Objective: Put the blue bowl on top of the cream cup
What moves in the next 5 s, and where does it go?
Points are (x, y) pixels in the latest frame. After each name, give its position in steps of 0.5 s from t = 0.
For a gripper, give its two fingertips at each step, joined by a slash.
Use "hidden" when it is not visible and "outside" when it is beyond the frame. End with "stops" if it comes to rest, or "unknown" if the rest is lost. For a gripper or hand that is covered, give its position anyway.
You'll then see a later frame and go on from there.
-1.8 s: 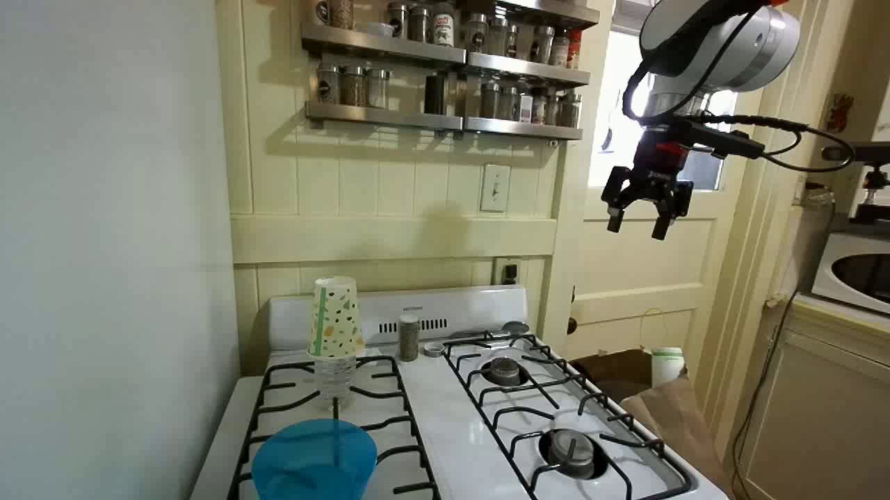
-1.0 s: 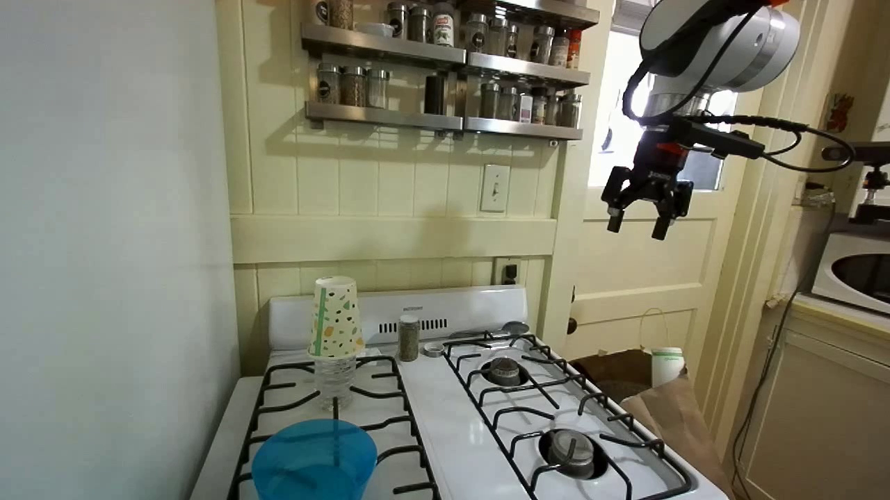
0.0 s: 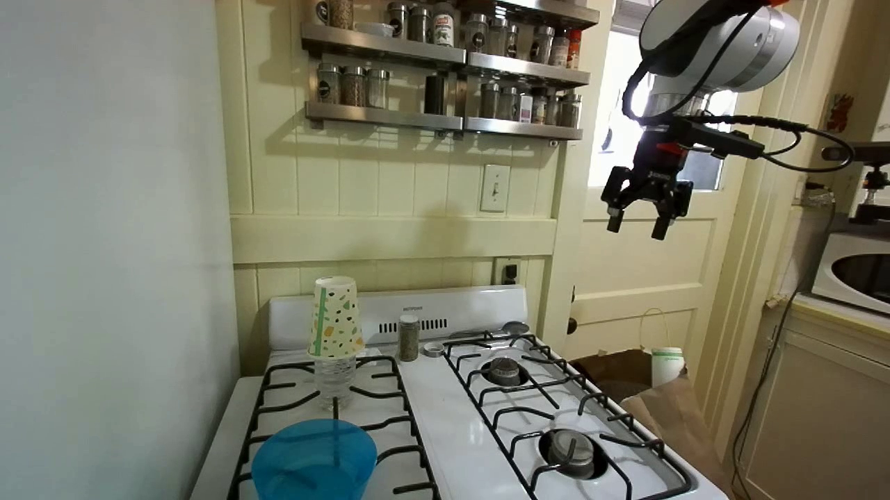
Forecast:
blue plastic bowl: (314, 464) (314, 464) (314, 464) (314, 464) (314, 464) (314, 464) (321, 463) (333, 407) (365, 338) (408, 271) (406, 240)
gripper: (656, 239)/(615, 233) (573, 277)/(539, 273) (485, 342)/(454, 350) (459, 353)/(435, 371) (417, 365)/(393, 387) (364, 433)/(344, 457) (353, 451)/(348, 457) (360, 391)/(359, 392) (408, 288)/(407, 288) (458, 253)/(456, 253) (431, 224)/(429, 224)

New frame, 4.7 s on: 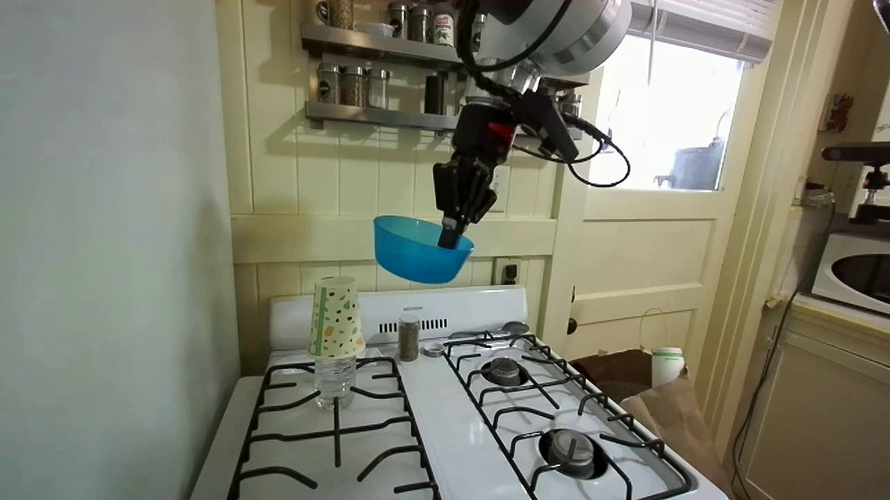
blue plastic bowl: (423, 249) (398, 235) (372, 222) (354, 226) (355, 250) (348, 258) (338, 260) (335, 262) (343, 265) (331, 263) (313, 251)
gripper: (450, 250)/(448, 249) (427, 222)/(425, 221) (408, 225)/(407, 224) (385, 241)/(383, 240) (393, 255)/(392, 255) (375, 255)/(373, 254) (369, 260)/(367, 259) (374, 263)/(372, 263) (384, 263)/(359, 258) (374, 256)/(360, 254) (354, 245)/(353, 244)

